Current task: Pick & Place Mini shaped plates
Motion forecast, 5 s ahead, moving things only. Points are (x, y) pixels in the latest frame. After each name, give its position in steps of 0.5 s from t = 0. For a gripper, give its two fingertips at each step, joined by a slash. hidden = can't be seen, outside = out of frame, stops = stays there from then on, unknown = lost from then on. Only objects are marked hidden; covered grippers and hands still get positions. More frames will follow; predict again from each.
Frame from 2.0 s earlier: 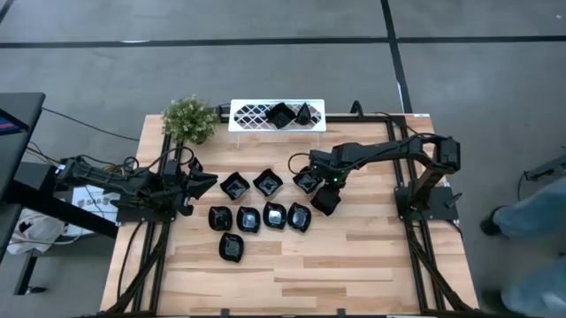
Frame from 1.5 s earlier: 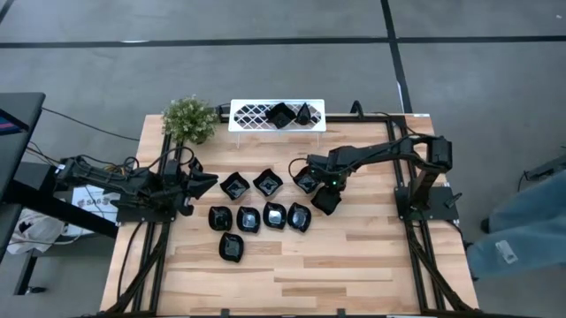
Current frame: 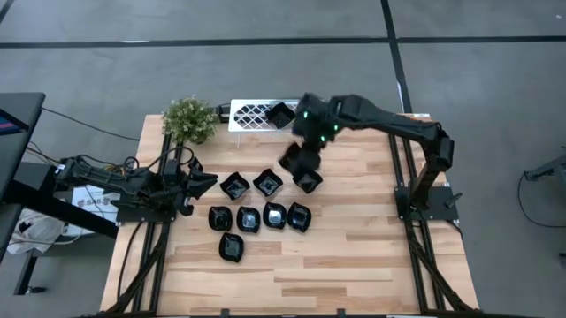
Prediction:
black leaf-shaped mini plate: (293, 159) (284, 102) (282, 105) (281, 108) (280, 110) (281, 114) stops
right gripper: (297, 160)/(301, 163) (288, 105)/(291, 108) (285, 108)/(287, 110) (284, 110)/(287, 112) (284, 112)/(287, 115) (282, 113)/(290, 119) (285, 118)/(296, 125) (299, 146)/(313, 153) (302, 163)/(315, 169) (305, 179)/(317, 185) (306, 179)/(317, 185)

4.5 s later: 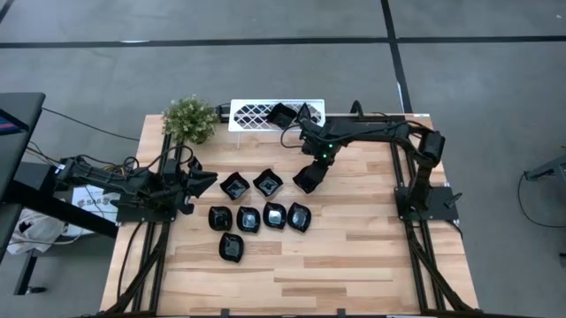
black leaf-shaped mini plate: (307, 179) (307, 179) (307, 179) (307, 180) (307, 181) (306, 180) (287, 148) (278, 104) (278, 104) (280, 111) (280, 113)
right gripper: (305, 179)/(317, 185) (306, 179)/(317, 185) (306, 179)/(317, 185) (307, 180)/(316, 185) (308, 181)/(314, 184) (309, 180)/(312, 182) (293, 148)/(296, 151) (283, 109)/(286, 111) (284, 106)/(287, 109) (286, 112)/(289, 115) (286, 113)/(291, 117)

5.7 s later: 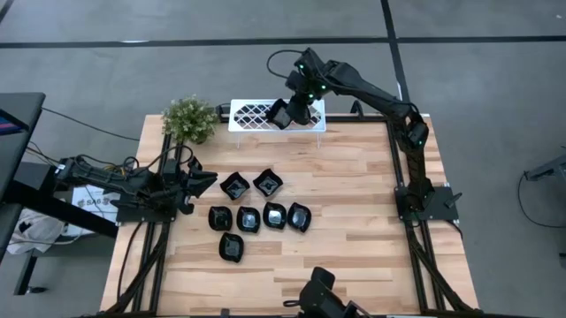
left gripper: (218, 177)/(218, 174) (218, 177)/(218, 174) (217, 176)/(217, 173) (217, 173)/(217, 170) (224, 173)/(224, 169) (235, 183)/(236, 177) (235, 185)/(240, 179) (232, 186)/(241, 180) (233, 192)/(244, 185) (231, 192)/(241, 185) (227, 189)/(235, 183)
right gripper: (286, 112)/(294, 120) (291, 116)/(303, 124) (303, 140)/(317, 149) (310, 160)/(328, 172) (323, 165)/(339, 179) (334, 164)/(337, 170) (340, 164)/(340, 167) stops

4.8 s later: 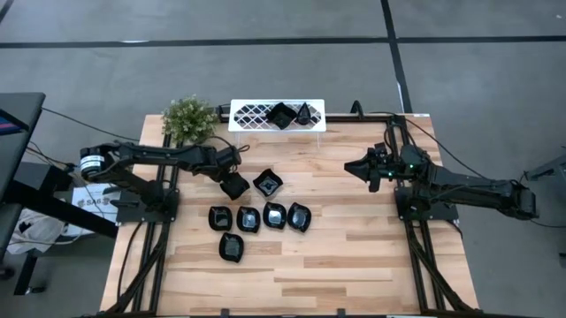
black leaf-shaped mini plate: (234, 185) (235, 185) (236, 183) (244, 161) (265, 121) (278, 104) (281, 104) (283, 105) (283, 107) (282, 111) (281, 115)
left gripper: (226, 189)/(236, 182) (229, 188)/(234, 184) (230, 185)/(233, 182) (239, 162)/(240, 159) (260, 122)/(261, 119) (272, 108)/(274, 105) (275, 108)/(277, 105) (276, 110)/(278, 106) (276, 112)/(279, 107) (273, 116)/(280, 108) (271, 119)/(280, 110)

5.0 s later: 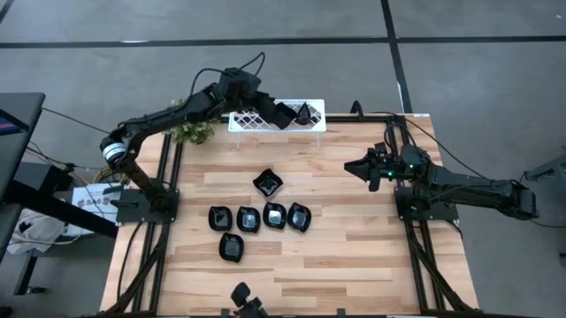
left gripper: (271, 119)/(280, 110) (268, 145)/(277, 136) (265, 170)/(274, 162) (263, 186)/(272, 178) (262, 188)/(271, 180) (260, 190)/(270, 182) (264, 189)/(269, 184) stops

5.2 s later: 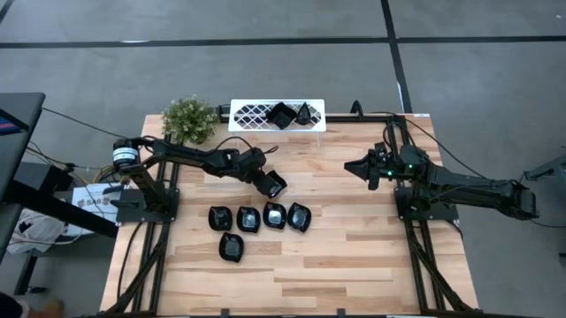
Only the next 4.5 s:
black leaf-shaped mini plate: (272, 185) (275, 156) (279, 127) (282, 109) (285, 108) (285, 110) (284, 113) stops
left gripper: (267, 189)/(270, 186) (269, 160)/(271, 157) (272, 131)/(273, 127) (274, 113)/(275, 110) (277, 113)/(278, 110) (275, 115)/(278, 110) (272, 122)/(280, 111) (264, 128)/(273, 116) (251, 161)/(255, 147) (237, 194)/(237, 178)

